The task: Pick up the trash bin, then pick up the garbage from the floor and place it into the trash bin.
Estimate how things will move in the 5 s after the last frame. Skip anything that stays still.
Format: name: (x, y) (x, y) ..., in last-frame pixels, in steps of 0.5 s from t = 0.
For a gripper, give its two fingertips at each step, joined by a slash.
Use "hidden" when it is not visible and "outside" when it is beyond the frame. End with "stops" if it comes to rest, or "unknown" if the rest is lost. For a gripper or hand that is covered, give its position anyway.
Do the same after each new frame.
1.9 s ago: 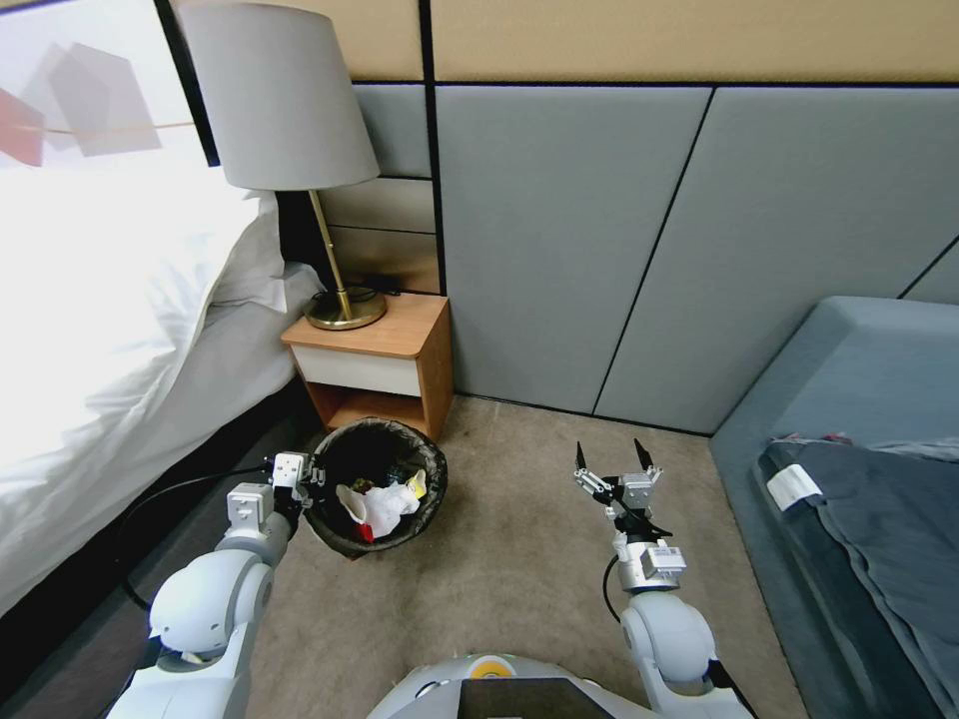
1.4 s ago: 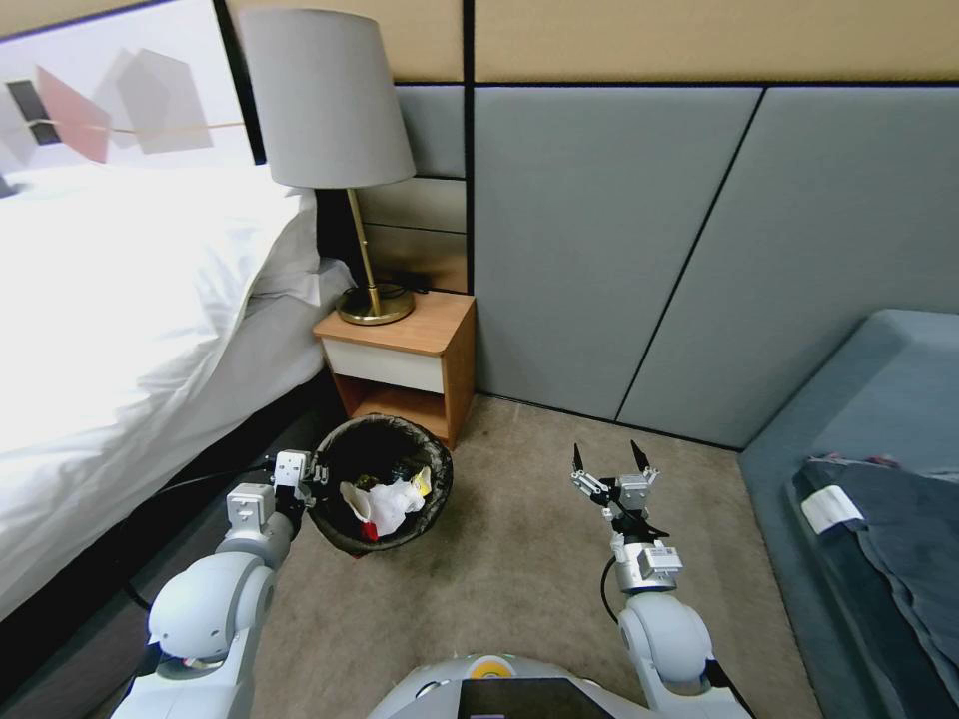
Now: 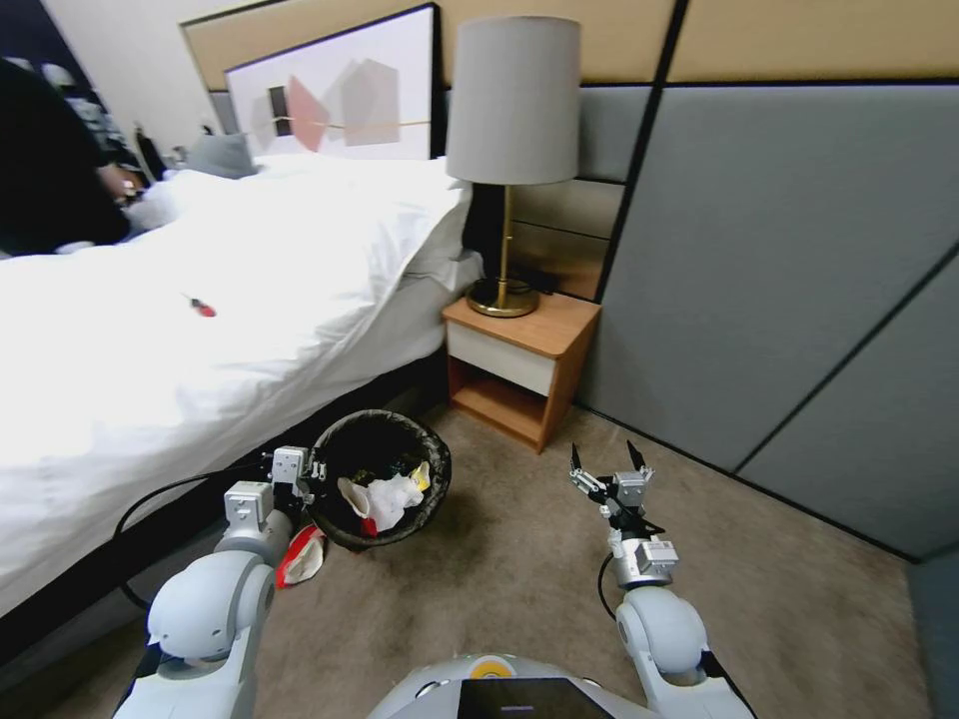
crushed red and white paper cup: (300, 556) (349, 533) (399, 511) (447, 494) (492, 491) (521, 493) (528, 494) (535, 495) stops
robot's right gripper: (625, 444)/(572, 447) (625, 444)/(572, 447) (626, 443)/(573, 446) (626, 441)/(573, 444) (624, 443)/(572, 445) (623, 445)/(571, 447) (616, 452)/(570, 457) (604, 463)/(568, 479) (588, 477)/(562, 498) (567, 490)/(545, 513) (553, 476)/(530, 497)

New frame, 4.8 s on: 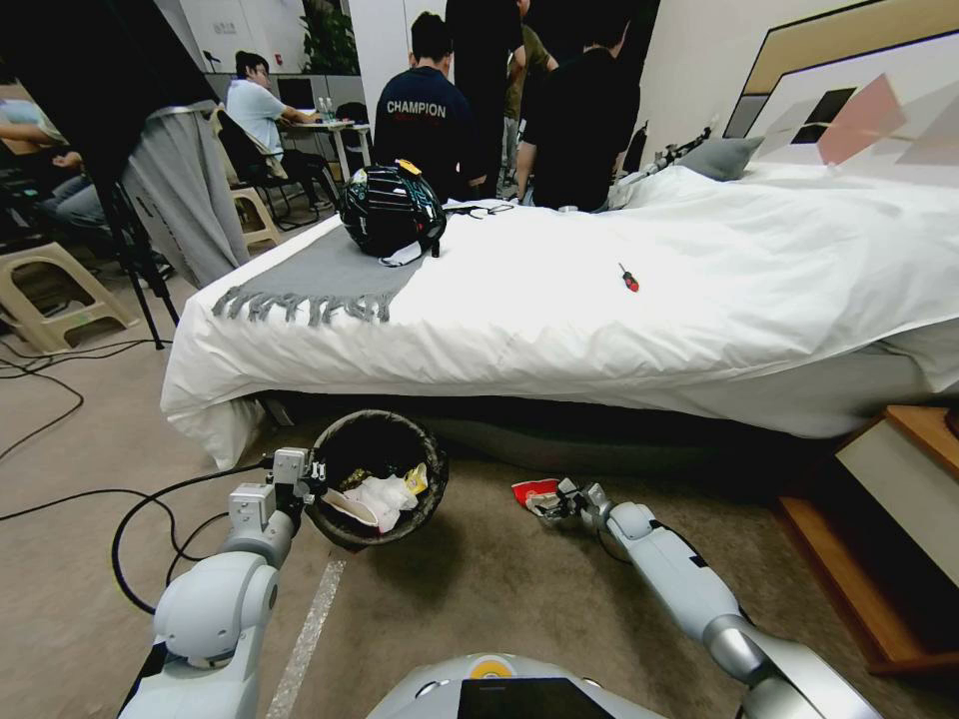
crushed red and white paper cup: (539, 496) (538, 494) (537, 493) (540, 492) (545, 488) (552, 468) (554, 433) (480, 421) (406, 449) (392, 461) (383, 464)
robot's right gripper: (557, 485)/(535, 507) (549, 477)/(528, 498) (549, 484)/(527, 505) (544, 489)/(532, 500) (542, 495)/(541, 495) (566, 468)/(566, 468) (552, 430)/(552, 430) (472, 424)/(472, 424) (397, 460)/(397, 460) (394, 467)/(394, 467) (384, 454)/(377, 463)

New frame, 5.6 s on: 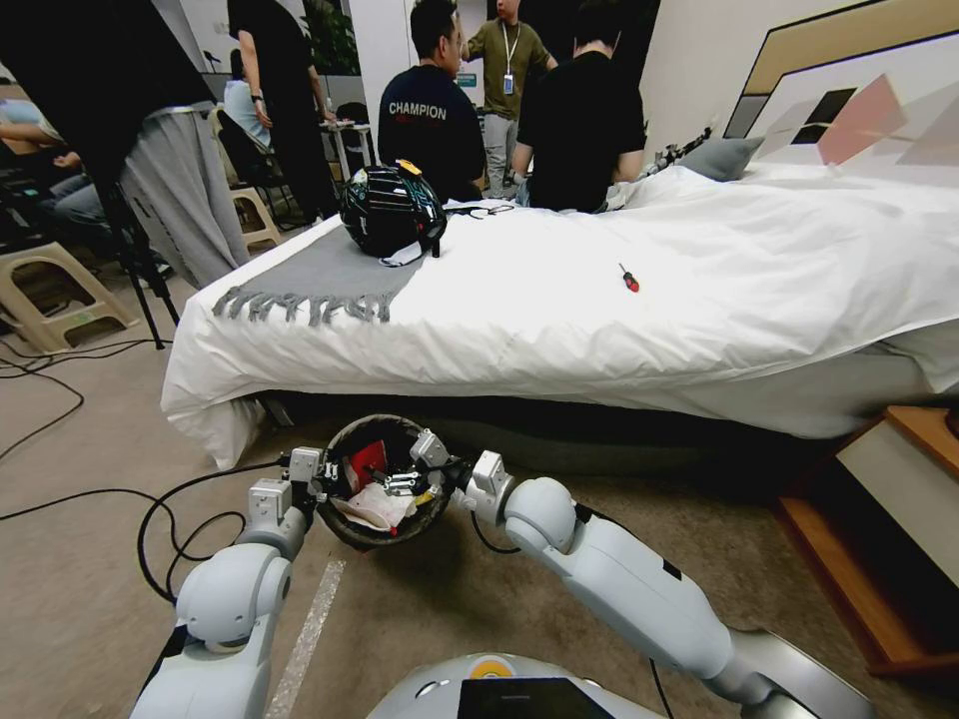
robot's right gripper: (397, 433)/(366, 471) (445, 409)/(406, 448) (563, 399)/(517, 420) (620, 442)/(567, 450) (633, 456)/(578, 459) stops

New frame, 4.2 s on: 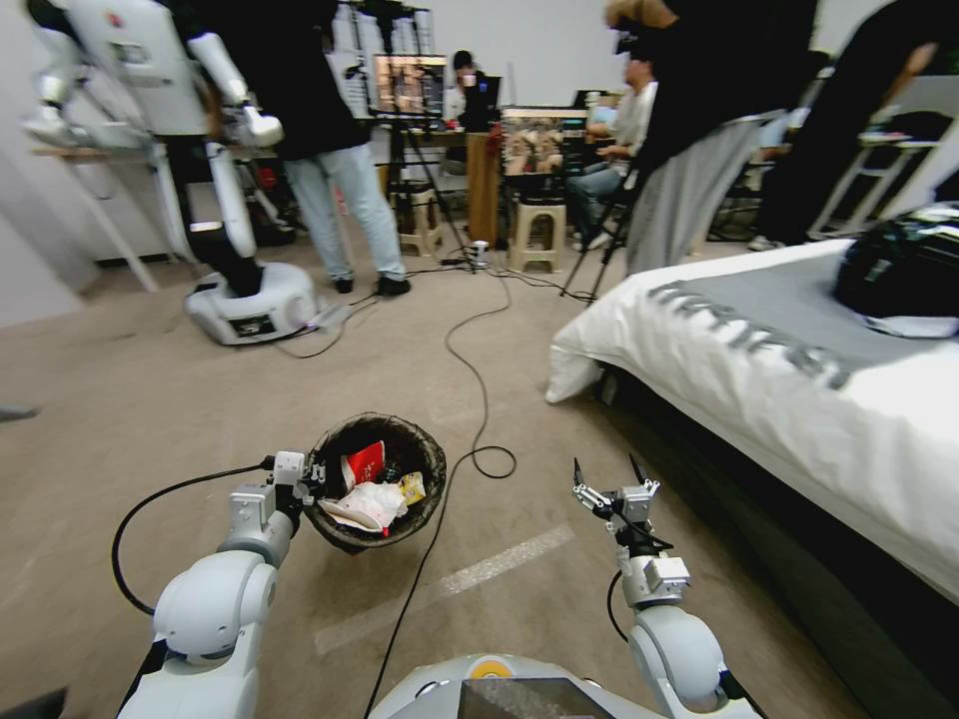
trash bin with black liner: (375, 482) (375, 483) (375, 484) (382, 501) (394, 529) (406, 557) (402, 554) (399, 551) (395, 554) stops
crushed red and white paper cup: (364, 467) (363, 467) (363, 467) (372, 484) (388, 512) (405, 539) (401, 537) (397, 535) (396, 538) (402, 538) (409, 537)
robot's left gripper: (322, 452)/(325, 452) (322, 452)/(325, 453) (322, 452)/(324, 452) (322, 462)/(325, 462) (342, 497)/(345, 497) (352, 524)/(354, 524) (349, 532)/(352, 531) (349, 522)/(351, 522) (348, 527)/(350, 526) (342, 531)/(352, 530) (329, 533)/(364, 529)

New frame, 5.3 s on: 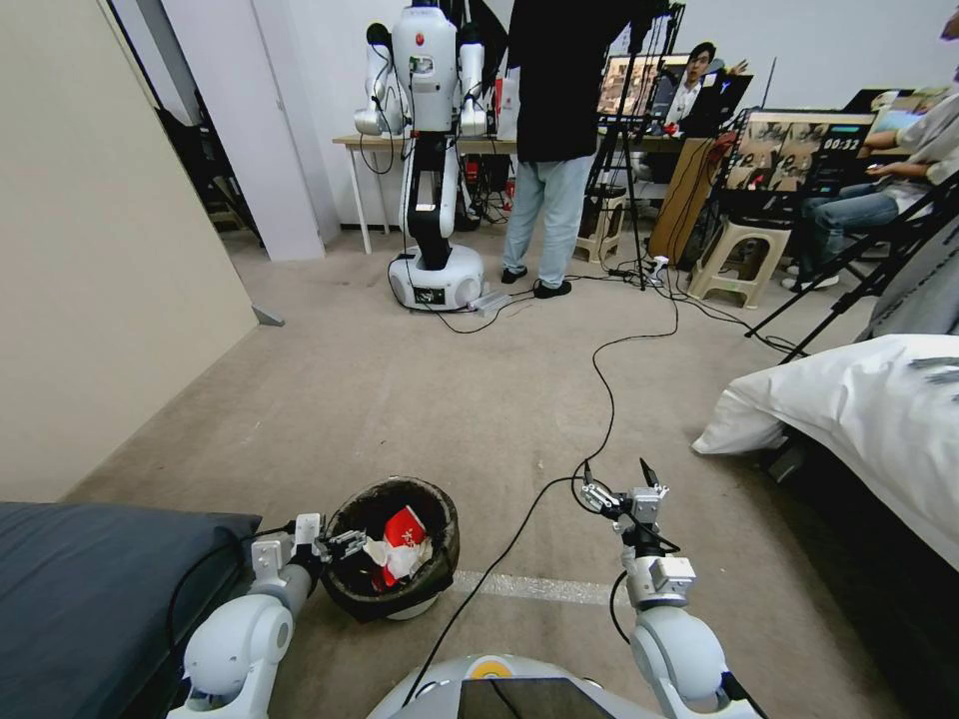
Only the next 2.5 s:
robot's left gripper: (320, 527)/(367, 522) (314, 507)/(364, 503) (273, 474)/(334, 474) (272, 486)/(336, 486) stops
robot's right gripper: (638, 461)/(585, 462) (641, 457)/(586, 457) (652, 465)/(595, 463) (673, 486)/(611, 483) stops

